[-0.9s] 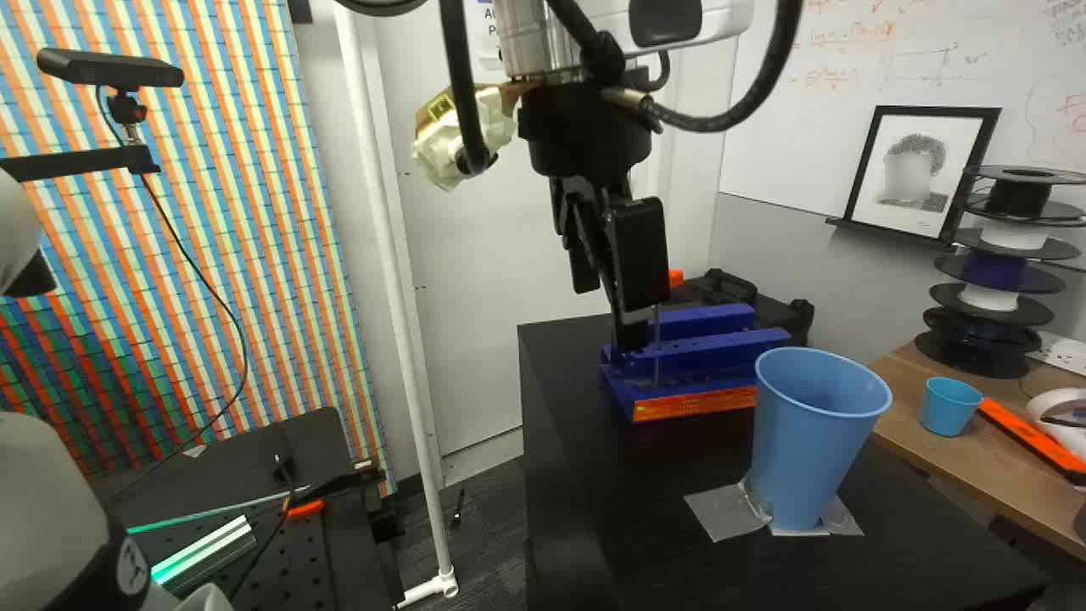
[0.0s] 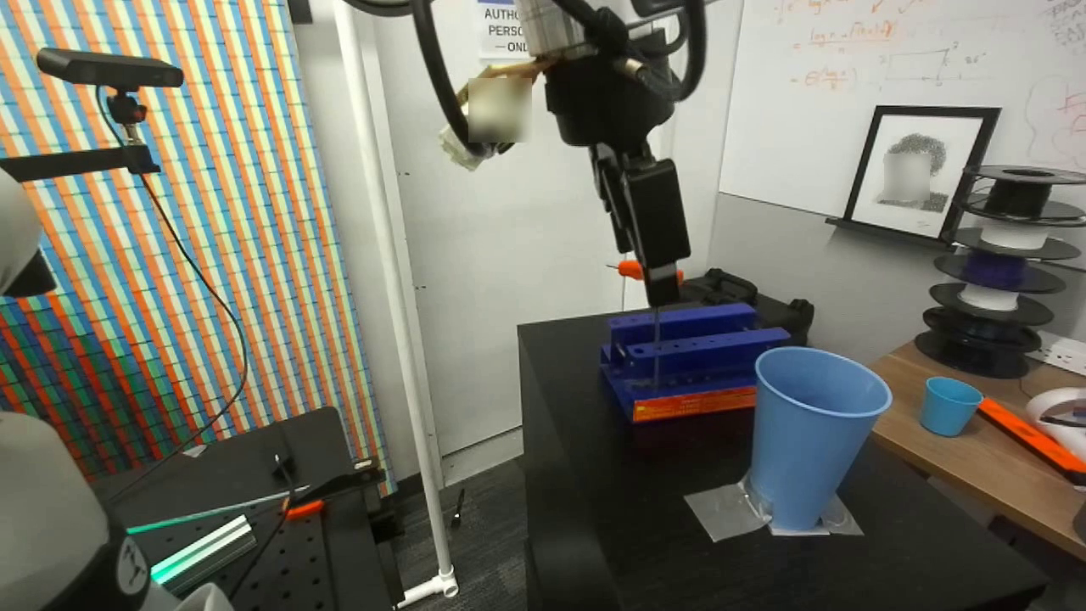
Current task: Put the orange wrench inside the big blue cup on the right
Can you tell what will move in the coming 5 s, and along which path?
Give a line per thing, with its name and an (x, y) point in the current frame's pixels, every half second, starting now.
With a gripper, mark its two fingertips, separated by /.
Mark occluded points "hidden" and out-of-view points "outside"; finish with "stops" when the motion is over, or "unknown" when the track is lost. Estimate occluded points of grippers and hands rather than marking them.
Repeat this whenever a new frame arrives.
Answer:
orange T-handle wrench: (655, 304) (655, 304) (655, 304) (655, 304) (658, 299) (652, 296) (650, 301) (650, 302) (651, 303) (654, 302) (670, 275)
blue and orange tool rack: (696, 363) (696, 363) (696, 363) (696, 363) (701, 358) (701, 358) (701, 358) (701, 358) (701, 358) (702, 358) (714, 352)
gripper: (663, 303)/(629, 256) (686, 246)/(677, 203) (650, 266)/(660, 224) (647, 295)/(660, 265) (644, 299)/(647, 292) (636, 296)/(638, 291) (633, 304)/(642, 280) (644, 300)/(660, 261) (663, 299)/(669, 281) (668, 293)/(671, 284) (684, 265)/(686, 256)

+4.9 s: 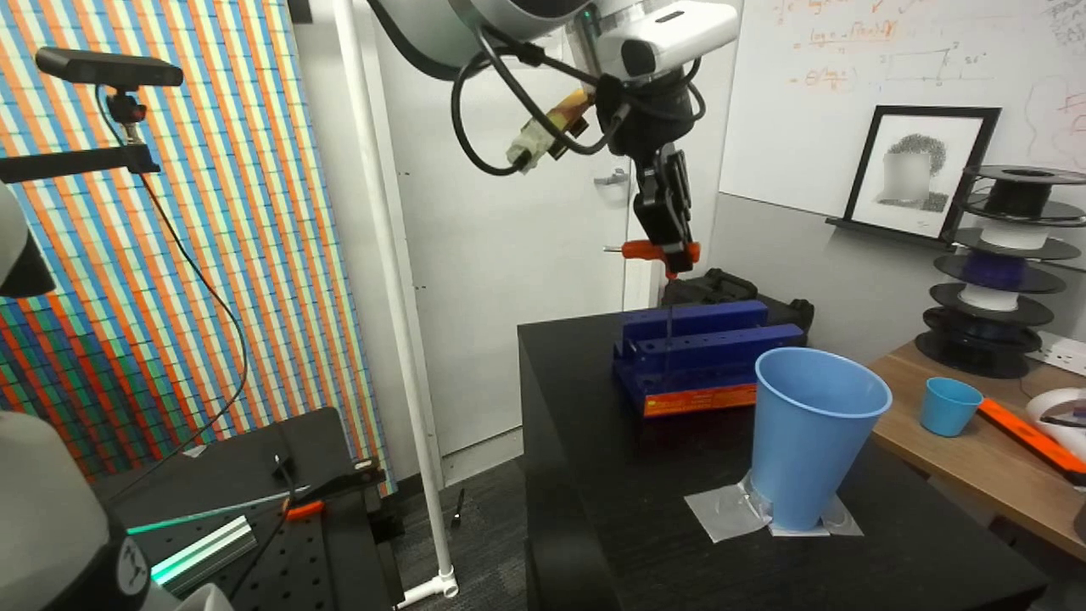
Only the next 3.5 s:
orange T-handle wrench: (667, 283) (689, 221) (672, 246) (660, 268) (671, 244) (718, 165) (814, 190) (797, 325)
blue and orange tool rack: (711, 358) (736, 309) (716, 353) (702, 390) stops
gripper: (681, 272)/(683, 262) (707, 203)/(708, 194) (694, 217)/(696, 206) (680, 266)/(684, 255) (694, 241)/(695, 231) (727, 122)/(726, 114) (864, 151)/(862, 143) (895, 291)/(892, 277)

